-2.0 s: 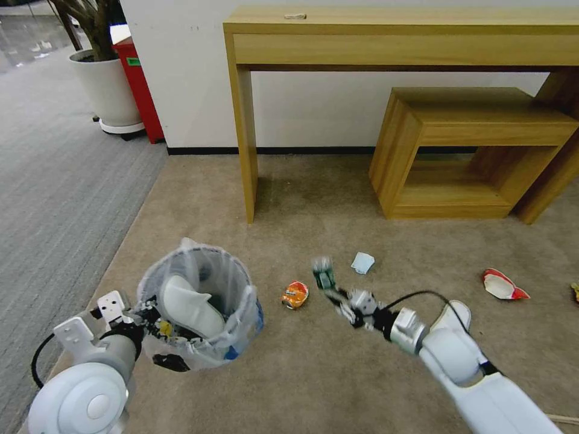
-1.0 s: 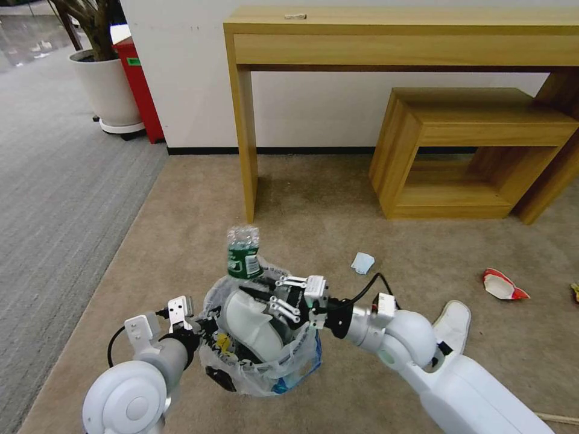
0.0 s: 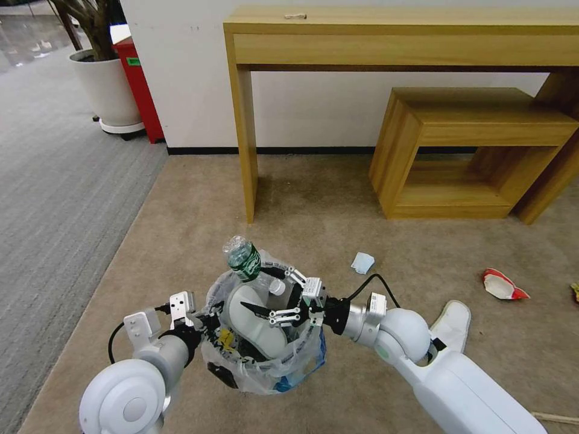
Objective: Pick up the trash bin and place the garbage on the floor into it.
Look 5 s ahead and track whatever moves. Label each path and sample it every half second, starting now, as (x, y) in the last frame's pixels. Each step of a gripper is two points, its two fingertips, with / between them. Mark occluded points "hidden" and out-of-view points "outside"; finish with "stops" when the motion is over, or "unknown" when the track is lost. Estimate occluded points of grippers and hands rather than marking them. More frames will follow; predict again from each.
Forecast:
trash bin with plastic liner: (264, 326) (261, 325) (257, 324) (250, 323) (245, 319) (242, 315) (213, 307) (184, 302) (155, 298) (163, 296) (165, 296)
green-label plastic bottle: (253, 266) (262, 268) (270, 274) (266, 291) (257, 310) (232, 338) (207, 332) (179, 328) (150, 325) (160, 321) (162, 321)
crushed orange soda can: hidden hidden hidden hidden (295, 295) (295, 295) (295, 295) (295, 295) (295, 295) (293, 295) (269, 296)
robot's left gripper: (222, 305)/(222, 305) (216, 302)/(216, 302) (215, 300)/(216, 300) (215, 297)/(215, 297) (208, 291)/(209, 290) (204, 292)/(205, 292) (169, 293)/(170, 293) (117, 292)/(117, 292) (109, 292)/(109, 291) (117, 289)/(118, 288) (118, 288)/(119, 288)
robot's right gripper: (263, 268)/(246, 306) (277, 261)/(258, 304) (276, 278)/(259, 321) (277, 293)/(266, 341) (287, 297)/(280, 345) (293, 295)/(286, 345) (363, 219)/(330, 244) (442, 217)/(400, 225) (465, 222)/(419, 226) (461, 225)/(416, 229) (457, 226)/(412, 229)

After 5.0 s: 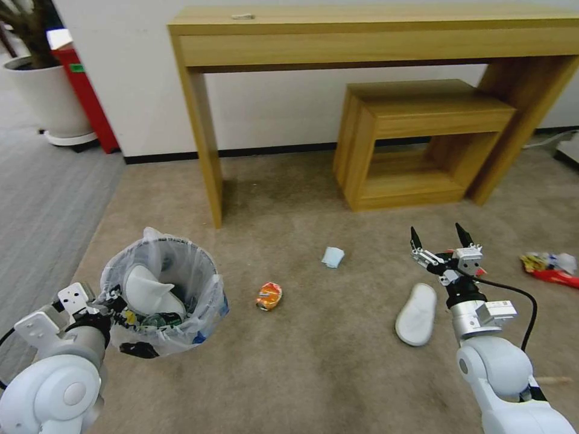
crushed orange soda can: (269, 296) (262, 297) (262, 314) (261, 340) (260, 366) stops
robot's right gripper: (457, 226)/(412, 229) (455, 226)/(411, 230) (452, 227)/(408, 231) (447, 229)/(404, 233) (421, 244)/(382, 250) (366, 287)/(334, 285) (308, 315)/(278, 309) (296, 337)/(266, 331) (297, 344)/(268, 338) (297, 359)/(268, 354) (289, 365)/(260, 362)

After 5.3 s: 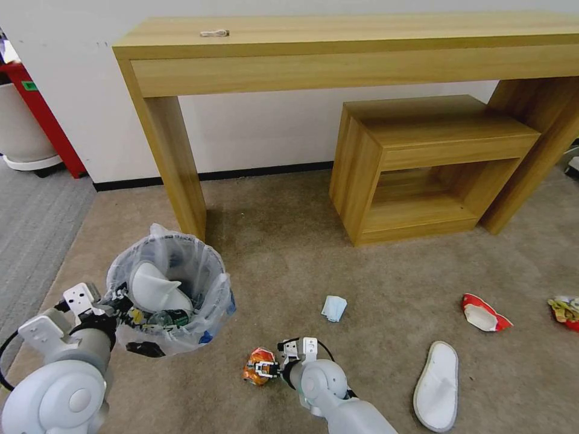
trash bin with plastic liner: (171, 293) (172, 294) (173, 294) (174, 295) (177, 295) (194, 302) (215, 312) (237, 318) (247, 320) stops
green-label plastic bottle: (168, 318) (169, 319) (170, 319) (171, 319) (174, 319) (188, 326) (207, 336) (229, 341) (238, 344) stops
crushed orange soda can: (260, 366) (260, 365) (261, 364) (263, 361) (280, 320) (289, 257) (261, 228) (238, 263) (234, 274) (235, 276) (256, 319)
robot's left gripper: (125, 286)/(126, 286) (126, 286)/(127, 286) (127, 287)/(127, 287) (127, 287)/(128, 287) (134, 286)/(134, 285) (151, 290)/(151, 290) (175, 298)/(175, 298) (201, 301)/(201, 301) (207, 300)/(208, 300) stops
robot's right gripper: (285, 365)/(255, 364) (276, 363)/(253, 363) (266, 364)/(258, 363) (266, 355)/(266, 355) (283, 311)/(283, 311) (292, 255)/(292, 255) (264, 226)/(264, 226) (239, 266)/(239, 267) (237, 276)/(237, 277) (242, 266)/(236, 275) (251, 257)/(232, 285)

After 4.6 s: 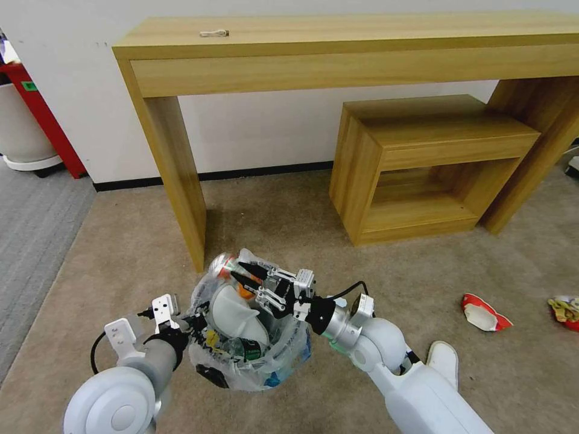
trash bin with plastic liner: (250, 325) (246, 323) (224, 315) (203, 306) (194, 299) (194, 299) (194, 300) (194, 301) (191, 300) (184, 299) (176, 298)
green-label plastic bottle: (242, 348) (238, 346) (217, 338) (197, 330) (189, 324) (189, 324) (189, 325) (189, 325) (186, 323) (180, 323) (173, 322)
crushed orange soda can: (235, 276) (262, 330) (241, 326) (220, 318) (213, 310) (213, 310) (214, 311) (213, 311) (209, 310) (203, 308) (197, 307)
robot's left gripper: (208, 305)/(208, 305) (205, 303)/(206, 303) (178, 298)/(178, 297) (159, 295)/(160, 294) (153, 288)/(154, 288) (153, 289)/(153, 289) (152, 289)/(153, 289) (152, 290)/(152, 289) (152, 289)/(152, 289) (151, 289)/(151, 288) (142, 288)/(143, 288)
robot's right gripper: (243, 265)/(235, 277) (254, 256)/(232, 289) (304, 221)/(272, 240) (445, 198)/(402, 202) (471, 218)/(425, 218) (464, 219)/(419, 219) (463, 220)/(418, 219) (467, 220)/(421, 218) (466, 221)/(421, 219) (464, 222)/(420, 220) (460, 224)/(416, 223)

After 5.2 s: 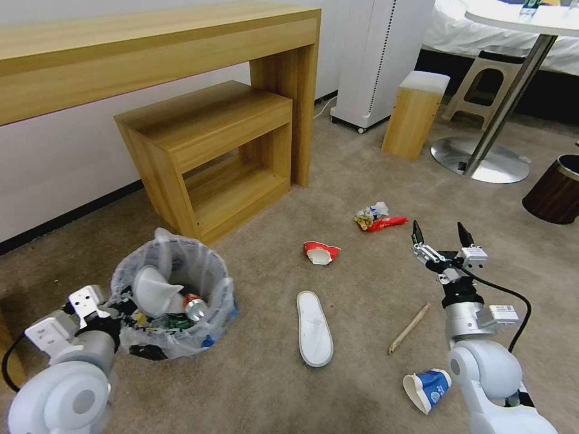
trash bin with plastic liner: (173, 297) (165, 297) (151, 297) (127, 300) (123, 300) (127, 299) (131, 299) (132, 300) stops
green-label plastic bottle: (171, 322) (164, 321) (152, 322) (131, 324) (128, 323) (132, 323) (135, 323) (136, 323) (136, 323) stops
crushed orange soda can: (194, 307) (187, 307) (175, 307) (155, 309) (152, 308) (156, 307) (159, 307) stops
robot's left gripper: (128, 290)/(129, 289) (123, 291)/(123, 291) (104, 293)/(104, 292) (69, 302)/(70, 301) (76, 300)/(77, 299) (81, 299)/(82, 298) (84, 299)/(85, 298) (87, 299)/(87, 298) (85, 298)/(86, 298) (86, 297)/(87, 297) (90, 298)/(91, 297)
robot's right gripper: (460, 225)/(415, 223) (457, 224)/(413, 223) (457, 225)/(414, 223) (455, 224)/(411, 223) (457, 225)/(413, 224) (457, 226)/(413, 224) (457, 225)/(413, 223) (456, 225)/(413, 223) (457, 224)/(413, 222) (458, 224)/(414, 222) (447, 230)/(405, 228)

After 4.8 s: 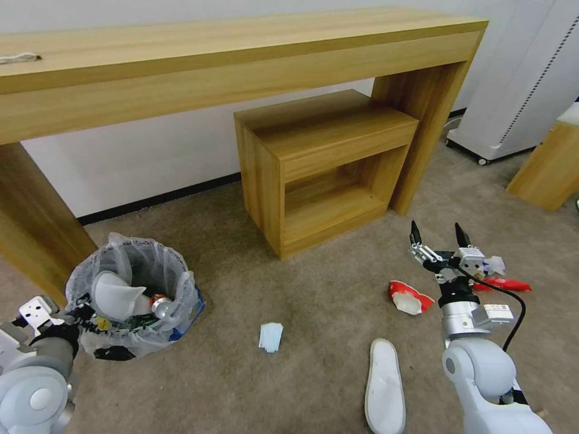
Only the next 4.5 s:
trash bin with plastic liner: (134, 297) (138, 297) (143, 297) (148, 296) (150, 293) (154, 296) stops
green-label plastic bottle: (138, 321) (141, 320) (146, 320) (151, 319) (154, 317) stops
crushed orange soda can: (162, 306) (164, 306) (169, 305) (174, 304) (175, 302) stops
robot's left gripper: (88, 297)/(89, 297) (91, 296)/(92, 295) (95, 294)/(96, 293) (102, 293)/(103, 293) (103, 291)/(104, 290) (108, 293)/(109, 292) stops
robot's right gripper: (456, 226)/(413, 224) (411, 257)/(373, 258) (348, 299)/(316, 302) (296, 316)/(266, 319) (285, 330)/(256, 332) (292, 330)/(263, 332) (291, 335)/(263, 337) (286, 338)/(271, 340) stops

